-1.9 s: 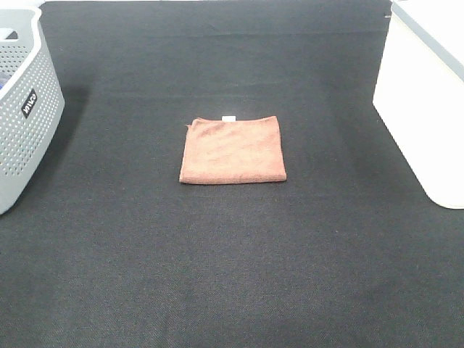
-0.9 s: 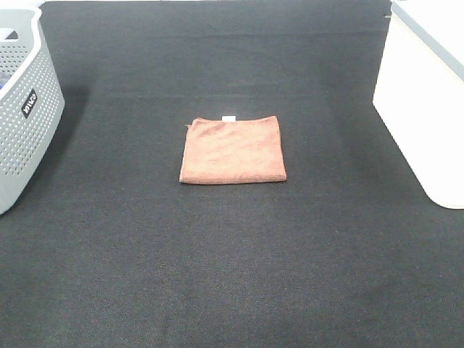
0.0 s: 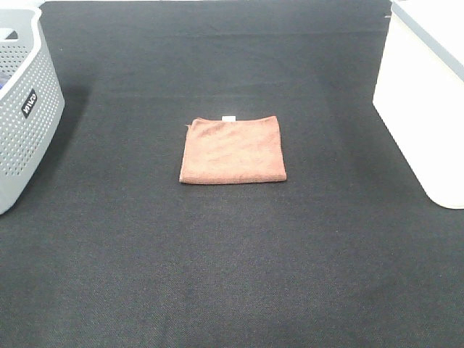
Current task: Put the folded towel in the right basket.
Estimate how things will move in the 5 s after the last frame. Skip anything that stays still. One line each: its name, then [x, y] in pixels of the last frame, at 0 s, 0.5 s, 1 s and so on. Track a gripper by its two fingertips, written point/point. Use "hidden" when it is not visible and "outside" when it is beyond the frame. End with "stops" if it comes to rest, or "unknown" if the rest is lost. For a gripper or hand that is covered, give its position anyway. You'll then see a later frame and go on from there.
black robot gripper: outside outside outside outside outside outside outside [319, 41]/[326, 45] [294, 81]/[311, 86] [269, 121]/[296, 128] [250, 150]/[285, 158]

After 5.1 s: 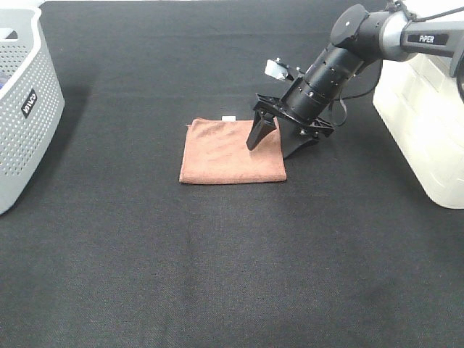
folded orange towel: [233, 152] [229, 152] [257, 118] [301, 42] [428, 23] [455, 42] hidden hidden hidden hidden hidden
black robot gripper: [250, 150]/[285, 158] [256, 149]/[263, 149] [266, 83]/[270, 84] outside outside outside outside outside outside outside outside

